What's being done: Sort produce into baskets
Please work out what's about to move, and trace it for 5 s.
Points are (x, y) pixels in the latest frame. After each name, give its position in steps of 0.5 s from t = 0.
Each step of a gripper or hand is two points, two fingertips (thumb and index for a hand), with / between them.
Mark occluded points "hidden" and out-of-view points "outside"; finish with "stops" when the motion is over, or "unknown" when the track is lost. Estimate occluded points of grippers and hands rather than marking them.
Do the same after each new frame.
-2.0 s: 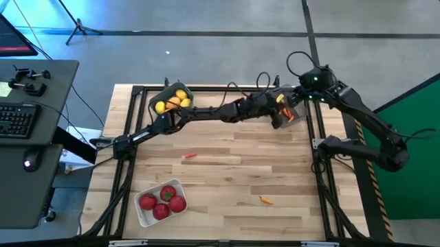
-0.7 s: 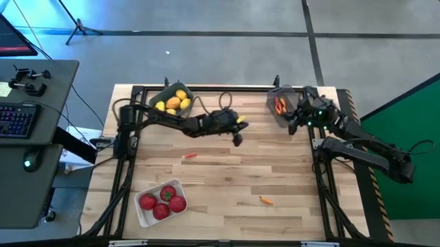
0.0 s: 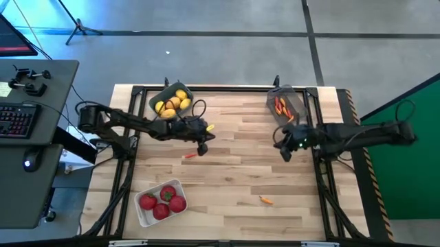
orange chili pepper: (266, 200) (266, 200) hidden hidden hidden hidden hidden (279, 111) stops
red chili pepper: (190, 156) (190, 156) (190, 156) (190, 156) (190, 156) hidden hidden hidden hidden hidden (221, 130)
robot's left gripper: (215, 137)/(215, 137) (208, 143)/(208, 143) (209, 142)/(209, 142) (209, 142)/(209, 142) (205, 143)/(205, 143) (205, 143)/(205, 143) (200, 144)/(200, 144) (199, 150)/(199, 152) (193, 154)/(194, 159) (190, 155)/(190, 156) (214, 140)/(214, 140)
robot's right gripper: (274, 146)/(274, 146) (270, 171)/(270, 171) (264, 191)/(265, 188) (264, 206)/(269, 198) (257, 192)/(258, 192) (264, 131)/(264, 130) (276, 104)/(276, 104) (281, 109)/(281, 109) (276, 101)/(284, 98) (274, 87)/(281, 84) (281, 103)/(284, 102)

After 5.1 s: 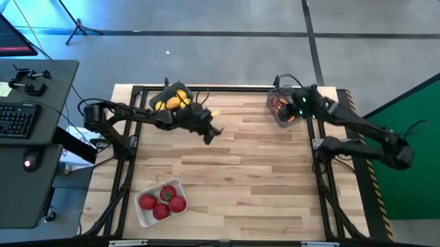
red chili pepper: (221, 130) (251, 113) (273, 102) (278, 101) (277, 100) (276, 101) (277, 101) hidden (272, 104) stops
robot's left gripper: (220, 134)/(220, 134) (250, 110)/(250, 110) (274, 101)/(274, 101) (279, 102)/(279, 102) (278, 99)/(278, 99) (277, 99)/(278, 100) (277, 99)/(279, 102) (284, 101)/(284, 101) (279, 109)/(279, 109) (258, 109)/(258, 109) (219, 120)/(219, 120)
robot's right gripper: (281, 107)/(282, 107) (279, 123)/(279, 123) (277, 128)/(277, 128) (277, 127)/(277, 127) (278, 126)/(278, 126) (278, 125)/(278, 125) (278, 124)/(278, 124) (276, 124)/(276, 124) (270, 130)/(270, 130) (277, 130)/(277, 130) (281, 128)/(281, 128)

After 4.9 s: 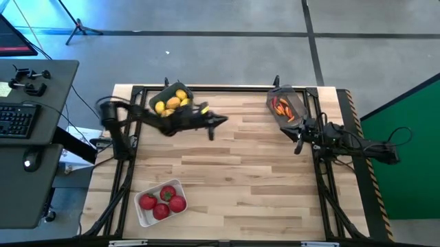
human hand: outside outside outside outside outside outside outside outside (19, 162)/(34, 160) (26, 148)/(39, 146) (27, 148)/(40, 146)
robot's left gripper: (229, 118)/(229, 118) (190, 128)/(190, 128) (183, 129)/(183, 129) (172, 122)/(172, 122) (170, 116)/(170, 116) (165, 111)/(165, 111) stops
robot's right gripper: (280, 128)/(280, 128) (282, 124)/(282, 124) (283, 125)/(283, 125) (280, 124)/(280, 124) (282, 117)/(282, 117) stops

